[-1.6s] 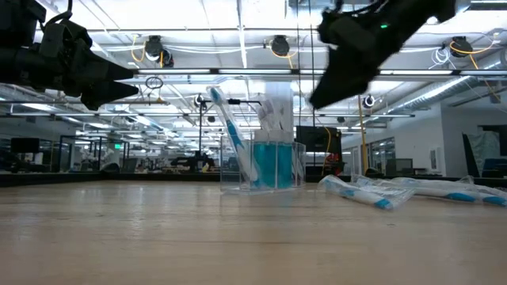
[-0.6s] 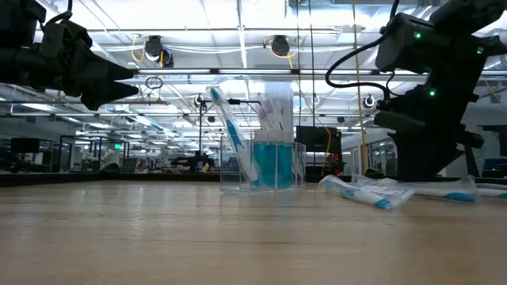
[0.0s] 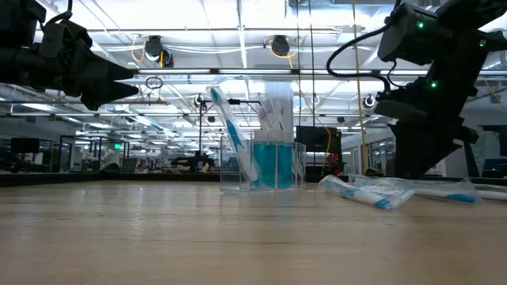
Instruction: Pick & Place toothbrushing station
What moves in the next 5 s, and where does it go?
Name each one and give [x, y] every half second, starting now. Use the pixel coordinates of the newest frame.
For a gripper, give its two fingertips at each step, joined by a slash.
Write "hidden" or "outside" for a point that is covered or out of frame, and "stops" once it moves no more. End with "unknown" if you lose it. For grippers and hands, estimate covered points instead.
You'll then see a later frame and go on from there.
wrapped blue and white toothbrush: [457, 191] [455, 191] [454, 191] [453, 192] [452, 192] [452, 192] [452, 192] [453, 191] [454, 190] [456, 189] [450, 182]
robot's right gripper: [403, 162]/[416, 165] [386, 167]/[400, 169] [407, 177]/[421, 177] [401, 176]/[415, 176] [400, 175]/[414, 175] [401, 182]/[415, 181] [402, 183]/[416, 182] [403, 183]/[415, 182] [401, 182]/[410, 182] [402, 182]/[408, 182] [401, 182]/[406, 182]

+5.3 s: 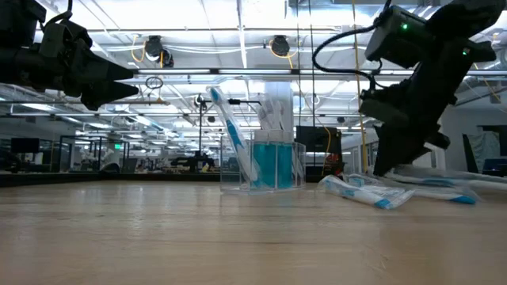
wrapped blue and white toothbrush: [446, 177] [412, 162] [378, 147] [349, 126] [301, 97] [283, 86] [265, 74] [254, 80] [247, 100] [249, 123] [250, 132]
robot's right gripper: [381, 166]/[385, 167] [339, 133]/[342, 136] [314, 105]/[316, 108] [299, 82]/[301, 86] [269, 43]/[270, 48] [268, 25]/[269, 31] [260, 12]/[261, 17] [238, 21]/[240, 26] [230, 47]/[233, 51] [232, 73]/[235, 76] [233, 83]/[236, 86]

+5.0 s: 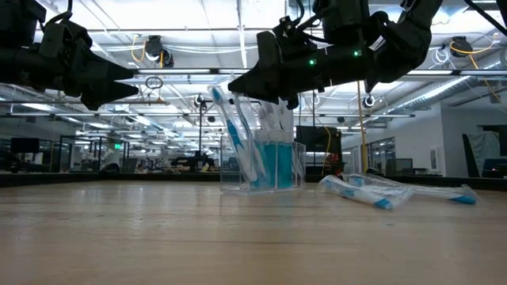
robot's right gripper: [233, 83]/[236, 86] [234, 90]/[237, 92] [237, 96]/[240, 99] [236, 96]/[241, 99] [233, 86]/[243, 93] [250, 39]/[257, 49] [291, 8]/[292, 25] [331, 65]/[333, 79] [354, 113]/[363, 117] [366, 145]/[377, 148] [365, 159]/[376, 162]

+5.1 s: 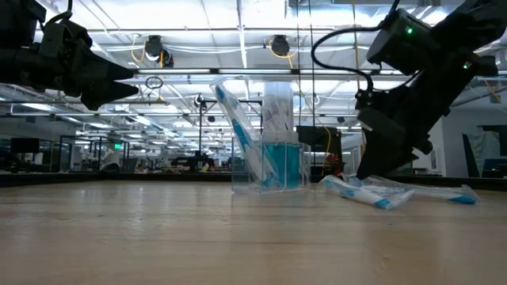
wrapped blue and white toothbrush: [413, 190] [417, 190] [417, 190] [415, 190] [425, 189] [430, 188] [403, 170] [376, 151] [349, 133] [306, 89] [266, 65]
robot's right gripper: [360, 162]/[371, 165] [357, 182]/[369, 182] [359, 182]/[367, 183] [360, 182]/[366, 183] [361, 183]/[366, 183] [361, 183]/[365, 183] [360, 182]/[364, 183] [320, 135]/[323, 137] [292, 92]/[294, 96] [273, 40]/[274, 45] [250, 23]/[252, 27]

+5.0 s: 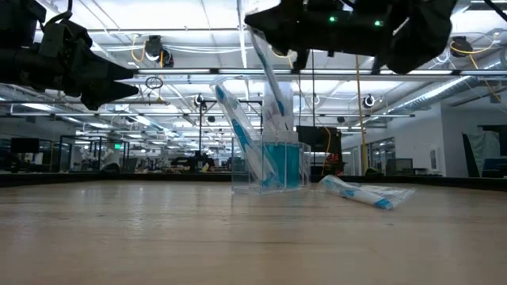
wrapped blue and white toothbrush: [266, 65] [251, 95] [243, 118] [242, 127] [242, 130] stops
robot's right gripper: [250, 23]/[252, 27] [227, 40]/[230, 45] [223, 60]/[226, 64] [222, 75]/[225, 78] [222, 82]/[225, 85] [222, 87]/[225, 90] [222, 92]/[225, 94] [223, 96]/[226, 98] [222, 96]/[225, 99] [221, 92]/[226, 97] [223, 79]/[231, 86]

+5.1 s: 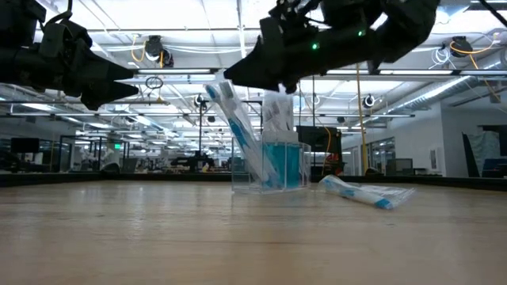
wrapped blue and white toothbrush: [363, 194] [363, 194] [363, 194] [371, 194] [379, 194] [383, 194] [385, 193] [391, 192] stops
robot's right gripper: [226, 73]/[234, 80] [262, 49]/[266, 60] [318, 136]/[328, 141] [325, 182]/[338, 182] [328, 187]/[338, 186] [330, 188]/[339, 187] [330, 188]/[337, 187] [331, 188]/[336, 187] [325, 185]/[329, 185] stops

